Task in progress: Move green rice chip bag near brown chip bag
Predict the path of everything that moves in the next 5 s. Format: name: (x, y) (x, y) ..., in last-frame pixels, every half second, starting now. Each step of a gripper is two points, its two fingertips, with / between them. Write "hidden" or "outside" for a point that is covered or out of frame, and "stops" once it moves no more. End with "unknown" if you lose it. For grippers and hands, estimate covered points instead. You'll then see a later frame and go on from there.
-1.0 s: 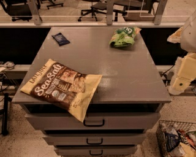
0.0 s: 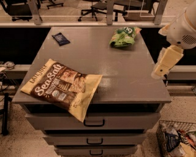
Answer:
robot gripper: (155, 77)/(159, 32) (143, 61)/(154, 22) (137, 54)/(151, 19) (129, 52)/(144, 21) (120, 50)/(137, 24) (114, 50)/(131, 26) (112, 50)/(128, 29) (117, 48)/(126, 33) (121, 43)/(124, 37) (122, 41)/(126, 35) (122, 40)/(126, 33)

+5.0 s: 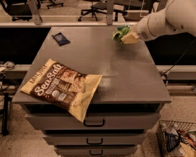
green rice chip bag: (125, 34) (126, 35) (123, 41) (116, 49) (106, 56) (101, 61) (99, 63) (101, 64) stops
robot gripper: (122, 40)/(126, 33) (127, 39)/(130, 32) (127, 45)/(129, 36) (124, 54)/(124, 42) (117, 63)/(115, 49) (113, 69)/(110, 55) (112, 71)/(109, 57) (117, 80)/(109, 50) (123, 83)/(112, 40) (130, 73)/(126, 30) (138, 62)/(140, 20)

